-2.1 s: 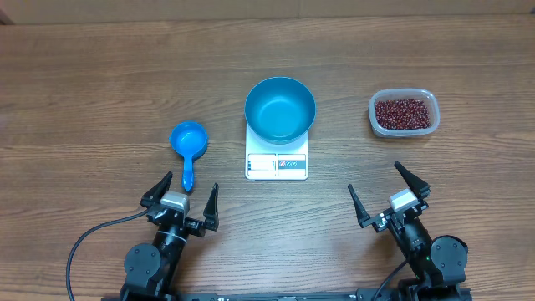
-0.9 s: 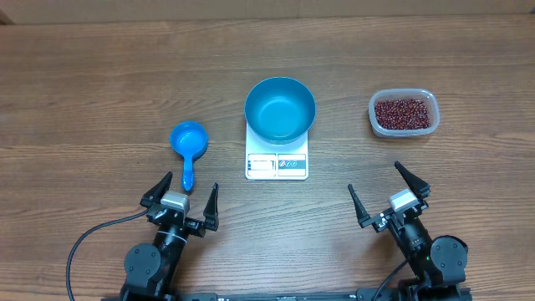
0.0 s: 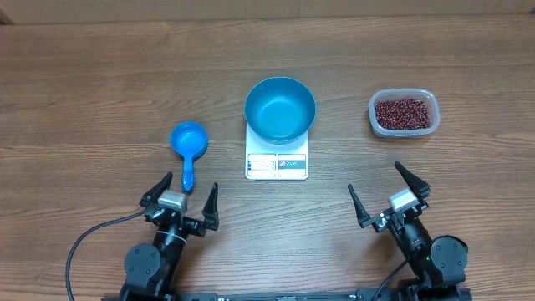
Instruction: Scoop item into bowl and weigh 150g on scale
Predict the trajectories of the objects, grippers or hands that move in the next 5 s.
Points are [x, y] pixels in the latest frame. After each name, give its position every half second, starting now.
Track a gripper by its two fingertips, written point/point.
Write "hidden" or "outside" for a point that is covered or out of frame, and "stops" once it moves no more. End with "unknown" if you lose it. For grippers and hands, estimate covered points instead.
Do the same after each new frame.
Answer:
robot's left gripper: [173, 174]/[216, 185] [169, 188]/[212, 197] [132, 172]/[185, 171] [137, 152]/[189, 151] [156, 148]/[202, 148] [165, 143]/[209, 143] [166, 158]/[207, 154] [172, 167]/[204, 164] [180, 164]/[205, 163] [184, 162]/[203, 161] [188, 162]/[199, 161]

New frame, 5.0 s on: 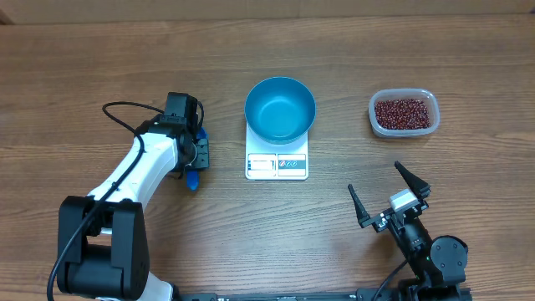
blue plastic scoop: [190, 150] [191, 147] [190, 137] [186, 115] [226, 125] [274, 136] [291, 143] [294, 141] stops
robot's left gripper: [188, 162]/[199, 161] [191, 161]/[196, 161] [188, 157]/[193, 157] [186, 124]/[191, 122] [228, 142]/[233, 140] [278, 155]/[282, 152] [305, 153]/[309, 148] [306, 151]/[309, 146] stops
robot's right gripper: [351, 186]/[393, 163] [351, 186]/[393, 163] [351, 186]/[393, 163] [351, 186]/[393, 163] [333, 208]/[361, 178] [339, 202]/[345, 195] [342, 199]/[346, 193] [340, 176]/[353, 173] [311, 168]/[324, 163] [304, 160]/[316, 156] [307, 154]/[315, 152]

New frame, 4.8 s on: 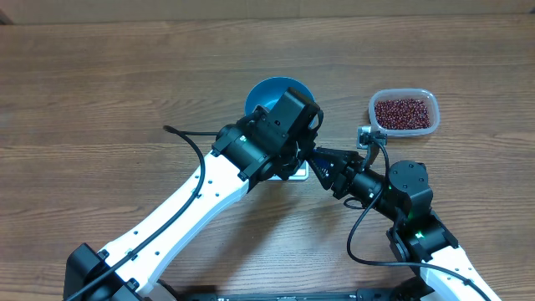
blue plastic scoop: [297, 140] [297, 140] [298, 144] [323, 143] [346, 150] [355, 161] [368, 161] [386, 155] [391, 150] stops
robot's left gripper: [303, 148]/[306, 143] [303, 149]/[306, 144] [299, 160]/[325, 125] [274, 143]/[319, 127] [232, 156]/[282, 162] [229, 156]/[280, 163] [266, 154]/[266, 154] [275, 158]/[275, 158] [279, 166]/[280, 166] [283, 164]/[283, 164] [282, 161]/[282, 161]
robot's right gripper: [307, 154]/[316, 151] [308, 154]/[312, 153] [308, 156]/[308, 156] [328, 162]/[328, 162] [361, 166]/[361, 166] [364, 178]/[365, 178] [376, 174]/[376, 174] [391, 169]/[391, 169] [394, 165]/[394, 165] stops

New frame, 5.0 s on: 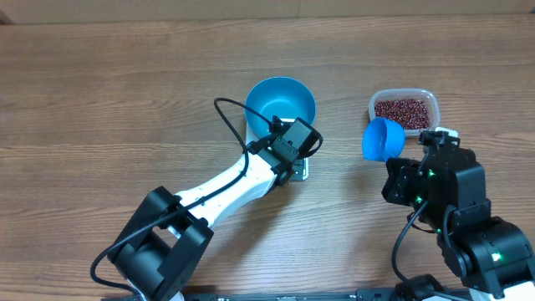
robot's left gripper: [282, 161]/[282, 161] [283, 160]/[283, 160] [283, 160]/[283, 160] [282, 162]/[283, 162] [282, 162]/[283, 162] [282, 162]/[282, 162] [288, 140]/[289, 140] [259, 152]/[259, 152] [224, 162]/[270, 182] [216, 176]/[262, 197] [215, 177]/[261, 199]

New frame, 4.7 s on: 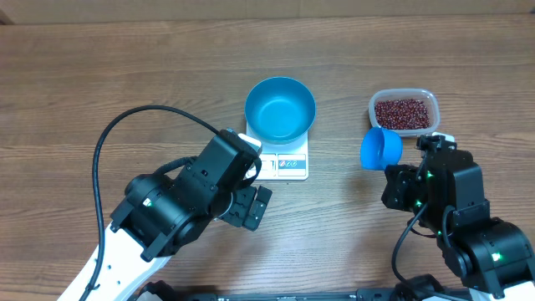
blue plastic scoop: [386, 157] [386, 158] [386, 158] [387, 156] hidden hidden [423, 103] [420, 108] [417, 110] [412, 111] [403, 112]
robot's left gripper: [215, 177]/[261, 199] [220, 171]/[266, 192] [218, 163]/[265, 184] stops
robot's right gripper: [390, 171]/[390, 171] [390, 172]/[391, 172] [390, 172]/[391, 172] [391, 172]/[391, 172] [409, 121]/[409, 121] [424, 91]/[424, 91] [418, 100]/[418, 100] [418, 100]/[418, 100] [413, 104]/[413, 104] [404, 107]/[404, 107] [394, 110]/[394, 110]

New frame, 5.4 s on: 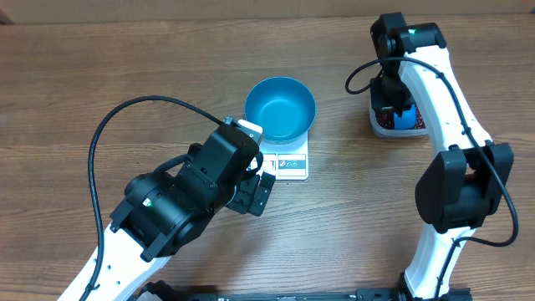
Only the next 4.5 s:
robot's right gripper: [396, 111]/[396, 111] [386, 115]/[387, 115] [384, 118]/[384, 118] [387, 116]/[387, 116] [391, 115]/[392, 115] [401, 112]/[402, 112] [401, 112]/[401, 112] [407, 115]/[407, 115] [412, 116]/[413, 116] [408, 119]/[408, 119]

